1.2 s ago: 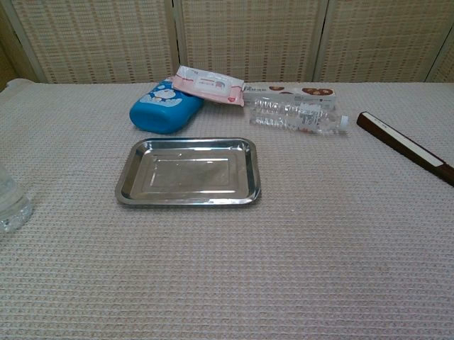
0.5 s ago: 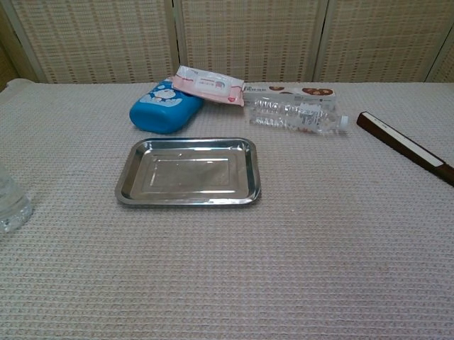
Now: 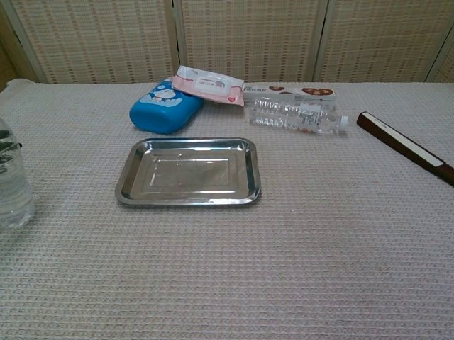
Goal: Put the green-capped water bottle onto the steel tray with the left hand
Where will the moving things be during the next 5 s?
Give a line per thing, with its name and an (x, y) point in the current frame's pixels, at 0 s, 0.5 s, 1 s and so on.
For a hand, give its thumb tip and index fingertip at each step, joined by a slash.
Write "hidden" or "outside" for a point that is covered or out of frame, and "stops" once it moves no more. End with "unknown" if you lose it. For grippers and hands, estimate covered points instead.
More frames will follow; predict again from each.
green-capped clear water bottle: (8, 173) (8, 174) (9, 171) (6, 171) (8, 126) (8, 126) (20, 107) hidden (13, 120) hidden (70, 83)
left five-fingered robot hand: (0, 177)/(8, 133) (0, 186)/(19, 130) (9, 186)/(29, 129) (0, 181)/(11, 136) (0, 120)/(4, 75) (12, 131)/(18, 89) (29, 118)/(37, 74) outside (12, 121)/(13, 76) outside (92, 98)/(92, 59)

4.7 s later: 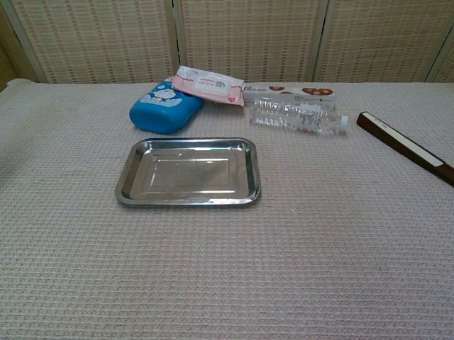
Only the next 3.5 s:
green-capped clear water bottle: hidden (70, 83) (142, 107) (163, 121) (163, 123) (165, 125) (157, 125) (151, 125)
left five-fingered robot hand: outside (92, 98)/(92, 59) (159, 123)/(159, 86) (178, 137)/(178, 98) (175, 147)/(175, 98) (173, 154)/(175, 98) (145, 161)/(157, 99) (78, 162)/(101, 97)

